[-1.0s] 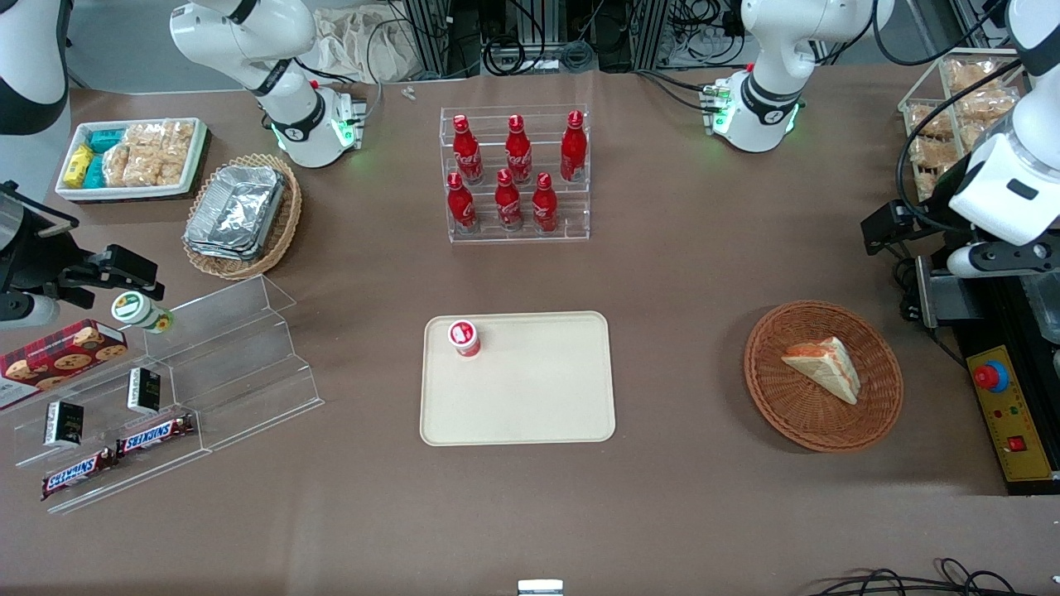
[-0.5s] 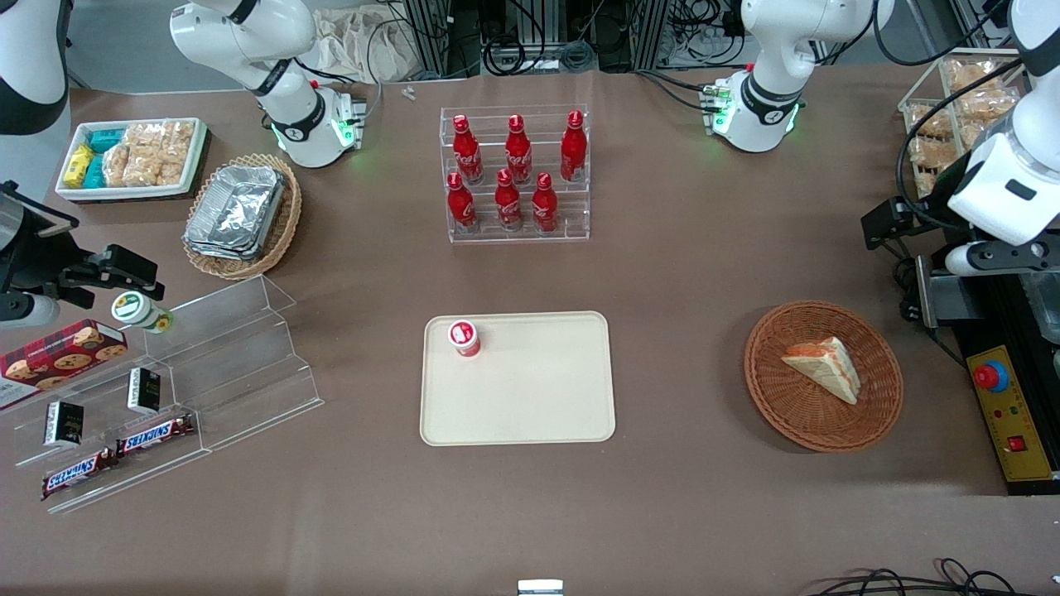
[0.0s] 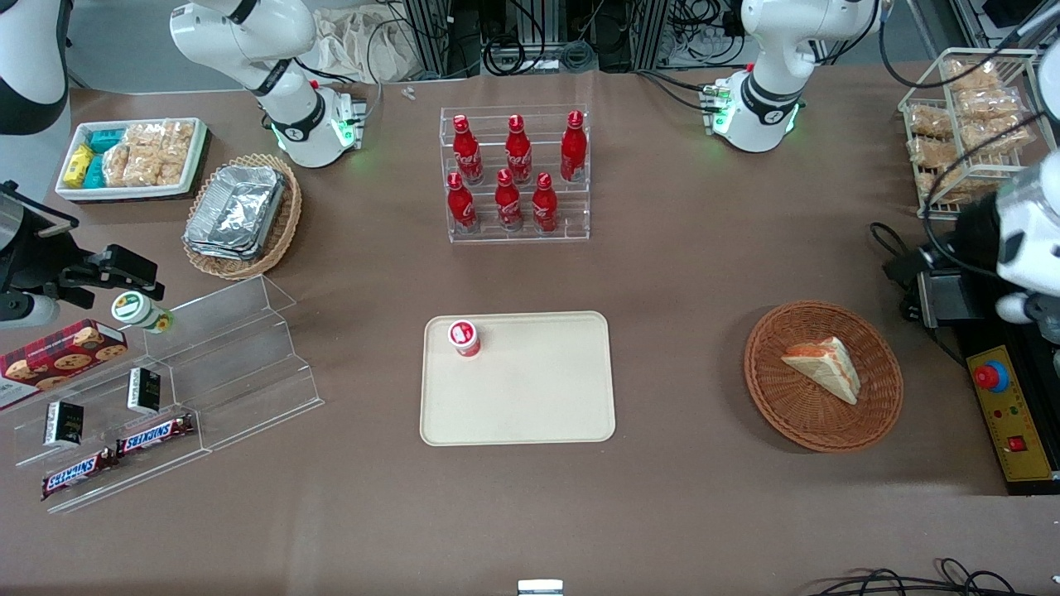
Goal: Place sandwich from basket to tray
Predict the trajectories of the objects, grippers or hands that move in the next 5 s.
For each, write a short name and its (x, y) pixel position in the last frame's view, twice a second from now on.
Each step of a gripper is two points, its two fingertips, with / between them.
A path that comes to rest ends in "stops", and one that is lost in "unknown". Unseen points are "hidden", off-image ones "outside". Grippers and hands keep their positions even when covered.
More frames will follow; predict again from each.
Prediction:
triangular sandwich: (825, 366) (825, 366) (825, 366) (835, 355) (846, 345) (795, 322) (657, 345) (602, 357) (595, 365) (588, 373) (586, 374)
gripper: (891, 278)/(946, 252) (879, 343)/(910, 303) (844, 372)/(865, 333) (810, 379)/(830, 345) (828, 365)/(836, 351) (776, 307)/(786, 301) (621, 308)/(632, 307) (582, 352)/(591, 352) (571, 360)/(602, 360) (602, 341)/(654, 332) (752, 318)/(816, 313)

